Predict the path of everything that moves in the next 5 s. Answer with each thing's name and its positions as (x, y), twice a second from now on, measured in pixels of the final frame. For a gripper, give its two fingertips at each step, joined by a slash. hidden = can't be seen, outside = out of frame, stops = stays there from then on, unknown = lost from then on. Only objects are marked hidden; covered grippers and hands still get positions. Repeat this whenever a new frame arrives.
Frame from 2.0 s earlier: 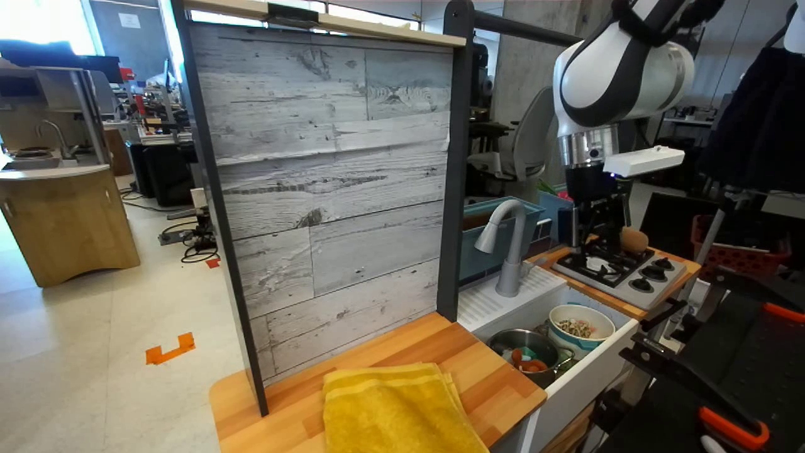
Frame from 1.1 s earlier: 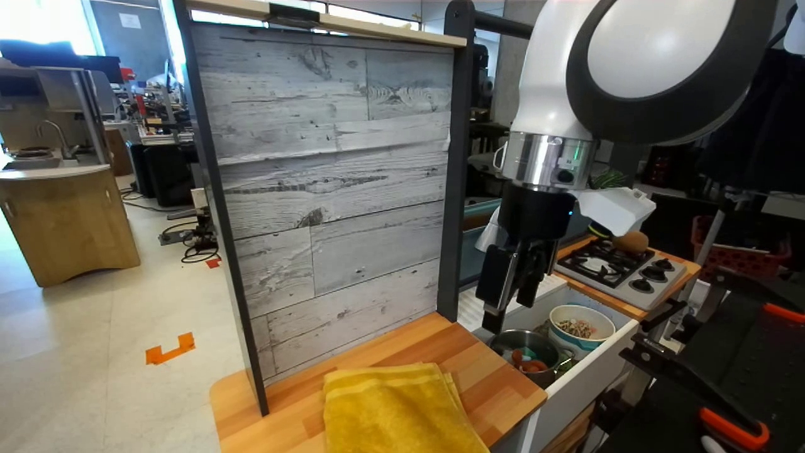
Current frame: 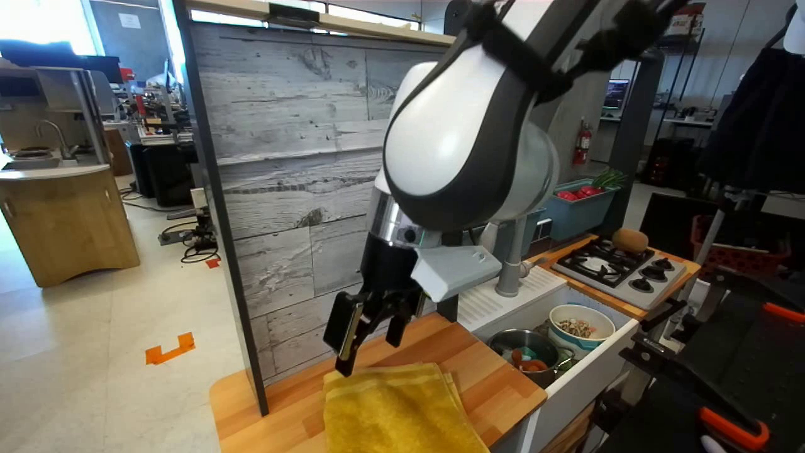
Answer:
yellow towel: (396, 422) (396, 422) (397, 422) (398, 422) (399, 422) (382, 425) (366, 428) (361, 427) (341, 438) (345, 433) (419, 387)
gripper: (392, 344)/(347, 370) (386, 377)/(345, 413) (383, 368)/(345, 406) (420, 380)/(393, 428) (428, 383)/(402, 429) (446, 336)/(422, 369) (402, 389)/(375, 439) (390, 400)/outside (377, 406)/outside (380, 404)/outside (447, 359)/(428, 406)

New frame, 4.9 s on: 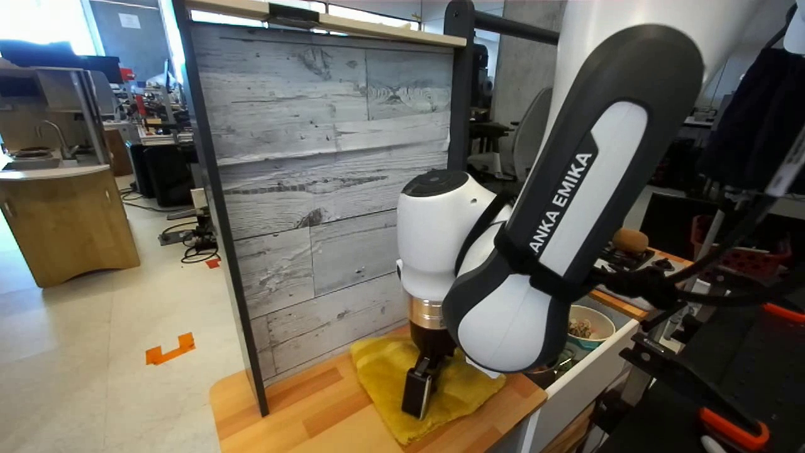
yellow towel: (425, 380) (382, 429) (384, 432) (459, 374) (413, 417) (326, 437) (402, 374) (380, 413) (377, 443) (459, 407) (461, 404)
gripper: (448, 359)/(427, 404) (390, 419)/outside (377, 442)/outside (485, 357)/(459, 397) (447, 388)/(416, 437) (363, 416)/outside (438, 355)/(401, 387) (445, 392)/(409, 437) (414, 451)/outside (494, 376)/(469, 424) (500, 369)/(483, 420)

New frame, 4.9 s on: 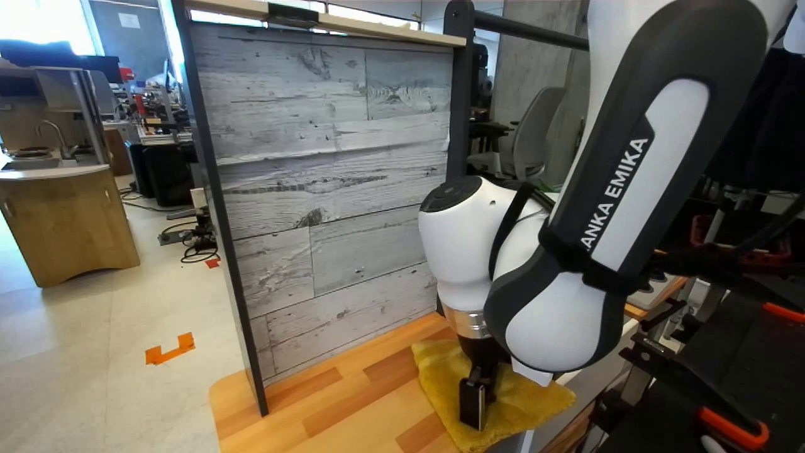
yellow towel: (488, 391) (385, 440) (387, 425) (397, 406) (317, 447) (345, 420) (392, 385) (341, 435) (361, 432) (428, 401) (376, 446)
gripper: (509, 365)/(490, 413) (432, 399)/outside (427, 384)/(398, 438) (442, 371)/(411, 418) (362, 421)/outside (403, 383)/(364, 431) (430, 352)/(403, 399) (364, 442)/outside (418, 407)/outside (474, 367)/(443, 412) (398, 448)/outside

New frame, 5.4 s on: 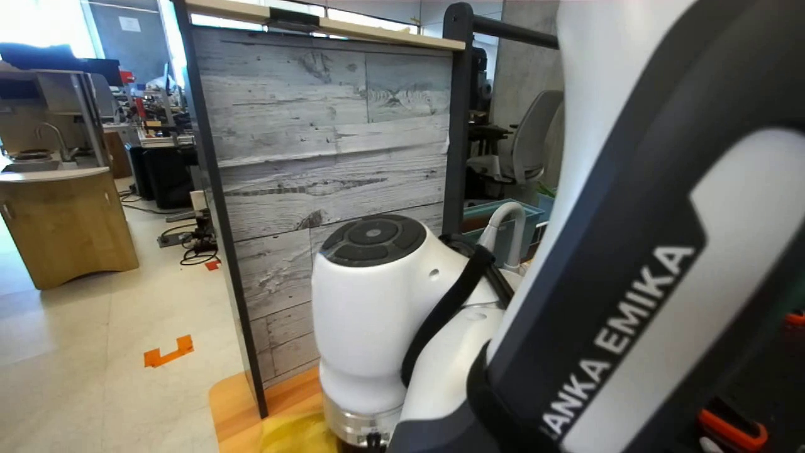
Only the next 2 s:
yellow towel: (348, 452) (358, 443) (370, 433) (387, 422) (438, 383)
gripper: (398, 450)/outside (463, 384)/(420, 417) (404, 435)/outside (408, 420)/outside (490, 345)/(461, 384)

